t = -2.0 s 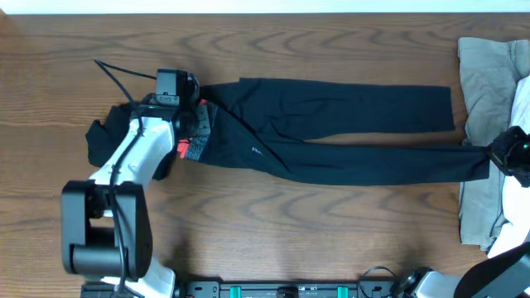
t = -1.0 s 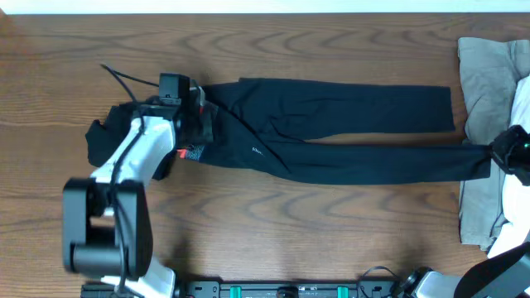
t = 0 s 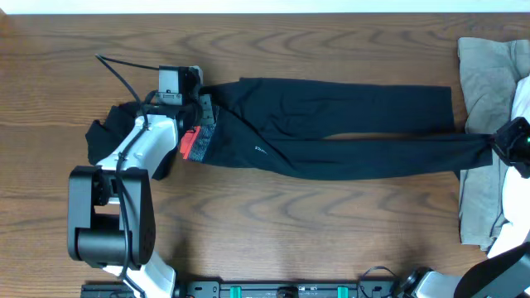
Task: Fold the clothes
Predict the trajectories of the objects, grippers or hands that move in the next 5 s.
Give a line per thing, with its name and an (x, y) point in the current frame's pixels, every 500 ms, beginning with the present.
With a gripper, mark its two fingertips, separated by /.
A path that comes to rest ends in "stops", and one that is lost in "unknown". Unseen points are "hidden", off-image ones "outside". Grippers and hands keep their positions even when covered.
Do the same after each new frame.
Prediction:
dark leggings with red-trimmed waistband: (325, 130) (324, 130) (319, 124) (319, 124) (319, 124) (315, 118) (308, 108) (304, 109) stops
robot's left gripper: (200, 108)/(210, 107) (188, 110)/(188, 110) (160, 96)/(163, 94) (198, 111)/(215, 108) (211, 115)/(212, 115) (184, 103)/(185, 102) (158, 97)/(159, 97) (159, 92)/(160, 91) (151, 96)/(173, 86) (132, 102)/(158, 90) (115, 122)/(146, 111)
robot's right gripper: (494, 141)/(494, 141) (496, 140)/(496, 140) (483, 111)/(483, 111) (468, 119)/(468, 119) (467, 120)/(467, 120) (466, 122)/(466, 122) (478, 84)/(478, 84) (458, 92)/(458, 92) (449, 97)/(462, 113) (442, 108)/(458, 122) (436, 121)/(436, 121)

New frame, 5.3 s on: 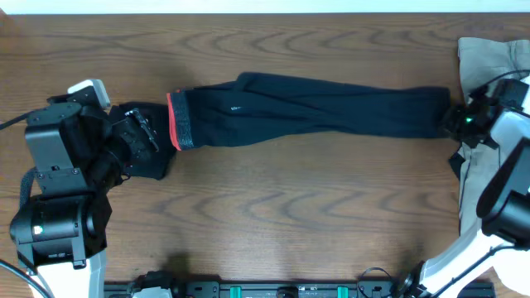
dark leggings with red-trimmed waistband: (302, 111) (340, 118) (311, 118) (308, 119) (304, 119) (303, 119) (303, 119) (289, 122) (275, 125) (272, 127) (281, 125)
robot's left gripper: (119, 126)/(150, 114) (118, 126)/(150, 114) (119, 127)/(151, 115) (121, 133)/(153, 120) (132, 144)/(162, 131) (192, 126)/(220, 114) (210, 141)/(235, 128) (234, 139)/(235, 138) (200, 100)/(201, 100) (273, 113)/(274, 113) (301, 123)/(308, 125)
robot's right gripper: (442, 124)/(442, 124) (474, 89)/(474, 89) (352, 95)/(352, 95) (302, 115)/(302, 115) (305, 113)/(322, 111) (364, 96)/(382, 100) (364, 107)/(381, 110) stops

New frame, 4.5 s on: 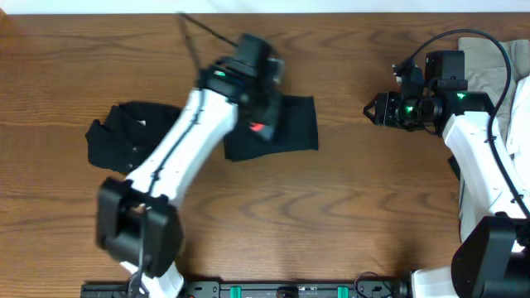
dark leggings with red-trimmed waistband: (272, 127) (281, 125) (287, 124) (287, 123) (287, 123) (287, 123) (287, 123) (285, 124) (223, 104) (157, 118) (144, 128)
robot's left gripper: (273, 113)/(274, 113) (301, 123)/(308, 125) (287, 112)/(320, 117) (237, 118)/(250, 117) (232, 130)/(250, 130) (231, 135)/(264, 133) (241, 129)/(277, 126) (261, 135)/(263, 135) (224, 109)/(226, 109) (139, 122)/(142, 121) (80, 164)/(101, 151)
robot's right gripper: (365, 111)/(381, 114) (365, 111)/(381, 114) (364, 114)/(380, 117) (313, 112)/(321, 110) (313, 127)/(315, 127) (314, 125)/(319, 125) (324, 116)/(334, 115) (335, 109)/(348, 106) (339, 110)/(353, 108) stops

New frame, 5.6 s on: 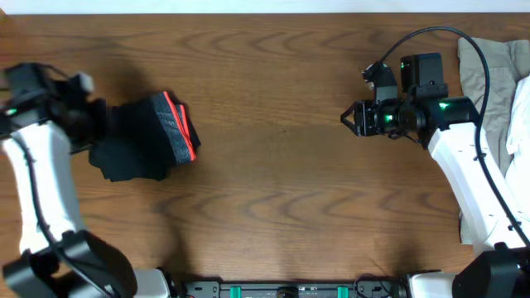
robot's left gripper: (118, 127)/(119, 127) (116, 155)/(120, 152) (116, 140)/(126, 137) (130, 220)/(168, 229) (120, 231)/(177, 247) (121, 231)/(178, 248) (122, 231)/(178, 248) (122, 231)/(178, 248) (122, 231)/(178, 248) (122, 231)/(178, 248) (120, 156)/(180, 173)
robot's right gripper: (342, 118)/(355, 117) (343, 119)/(354, 119) (363, 112)/(386, 103) (375, 195)/(421, 170) (373, 222)/(415, 202) (371, 229)/(413, 212) (362, 187)/(403, 169) (353, 197)/(391, 180) (351, 204)/(387, 188) (350, 209)/(386, 194) (350, 209)/(386, 195)

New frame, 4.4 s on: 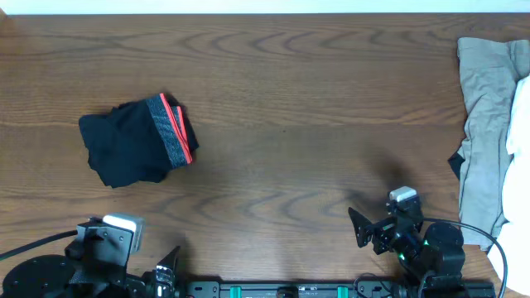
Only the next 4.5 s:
robot's left gripper: (122, 231)/(178, 248) (113, 177)/(175, 194) (168, 157)/(213, 178) (177, 173)/(219, 194) (183, 179)/(222, 198) stops

